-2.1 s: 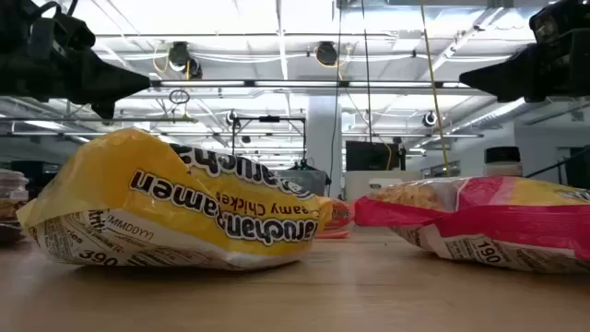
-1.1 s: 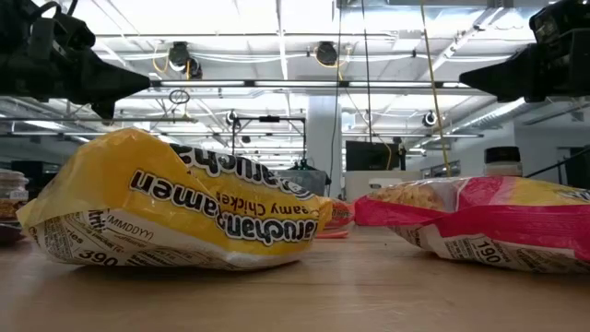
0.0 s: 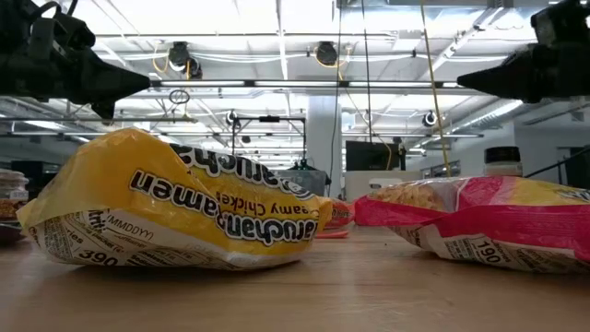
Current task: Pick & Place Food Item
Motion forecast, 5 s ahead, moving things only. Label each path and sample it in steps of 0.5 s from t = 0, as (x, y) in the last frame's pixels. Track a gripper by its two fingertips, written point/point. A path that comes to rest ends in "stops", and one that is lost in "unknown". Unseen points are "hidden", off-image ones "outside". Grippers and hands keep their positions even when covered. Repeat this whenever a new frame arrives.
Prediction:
robot's left gripper: (151, 83)/(150, 81) (152, 78)/(151, 76) (146, 34)/(144, 30) outside outside outside outside outside outside (267, 18)/outside (267, 24)/outside
robot's right gripper: (456, 92)/(456, 92) (459, 51)/(459, 51) (464, 36)/(464, 36) outside outside outside outside/(379, 5) outside outside (347, 54)/(358, 85) (372, 86)/(389, 105)

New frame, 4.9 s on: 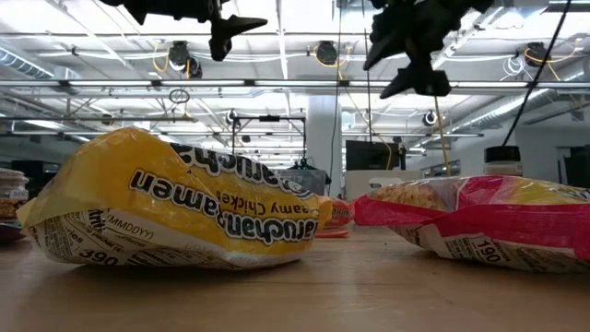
robot's left gripper: (267, 23)/outside (267, 25)/outside (260, 10)/outside stops
robot's right gripper: (367, 87)/(384, 110) (320, 61)/(330, 77) (356, 108)/(365, 122) (397, 136)/(416, 156) (434, 168)/(458, 187) (433, 182)/(459, 202) (432, 193)/(459, 210) (422, 199)/(449, 216) (424, 206)/(445, 219) (435, 212)/(439, 215) (432, 211)/(432, 211)

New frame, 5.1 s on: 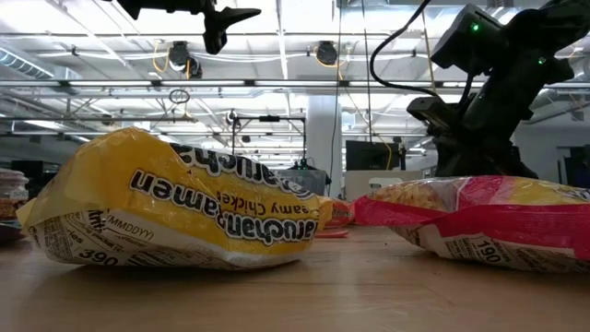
red-orange taco sauce packet: (372, 213) (372, 213) (372, 213) (372, 213) (369, 206) (364, 162) (360, 109) (348, 67) (328, 40) (307, 13) (302, 10)
robot's left gripper: (260, 12)/outside (260, 9)/outside (261, 13)/outside (262, 15)/outside (261, 16)/outside (261, 14)/outside (259, 10)/outside outside outside outside outside
robot's right gripper: (432, 211)/(432, 211) (427, 207)/(436, 213) (416, 209)/(431, 223) (422, 220)/(423, 220) (404, 205)/(405, 205) (365, 139)/(365, 139) (361, 83)/(361, 83) (347, 26)/(347, 26) outside outside outside

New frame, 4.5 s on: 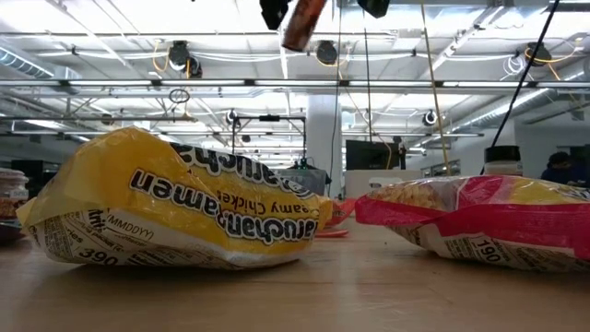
red-orange taco sauce packet: (307, 13) (302, 10) (295, 8) (282, 5) (276, 3) (276, 5) (271, 6) (258, 7) (257, 8) (274, 5) (283, 1)
robot's right gripper: outside outside outside outside outside outside outside outside/(299, 13) (298, 0)/(300, 22) outside/(292, 6) outside/(280, 3)

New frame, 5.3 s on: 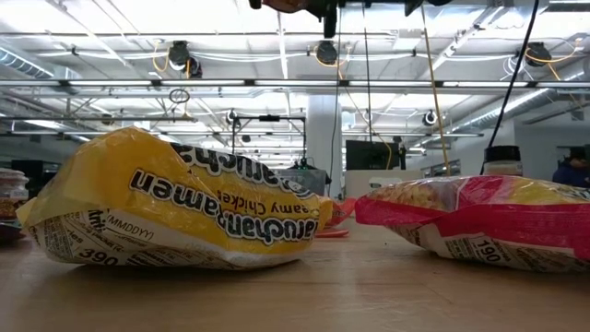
red-orange taco sauce packet: (287, 0) (289, 0) (290, 0) (291, 0) (293, 2) (297, 6) (300, 11) stops
robot's right gripper: outside/(280, 0) outside outside outside (282, 2)/(282, 9) (285, 16)/(285, 23) (286, 23)/(287, 30) stops

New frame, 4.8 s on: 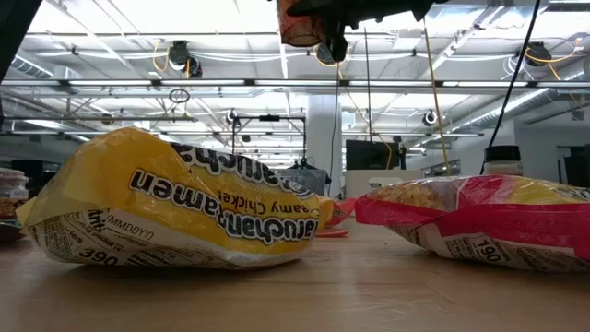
red-orange taco sauce packet: (301, 13) (301, 13) (301, 13) (301, 13) (301, 12) (295, 9) (265, 5) (237, 1) (226, 8) (246, 30) (237, 63)
robot's left gripper: outside outside outside outside outside outside outside outside outside (248, 9)/(248, 9) (243, 40)/(243, 40)
robot's right gripper: (287, 25)/(287, 32) (287, 25)/(287, 32) (287, 25)/(287, 32) (287, 25)/(287, 32) (286, 22)/(286, 30) (289, 2)/(289, 29) (311, 0)/(311, 25) (321, 23)/(325, 42) (336, 33)/(339, 54) (355, 34)/(358, 55) (337, 33)/(339, 58)

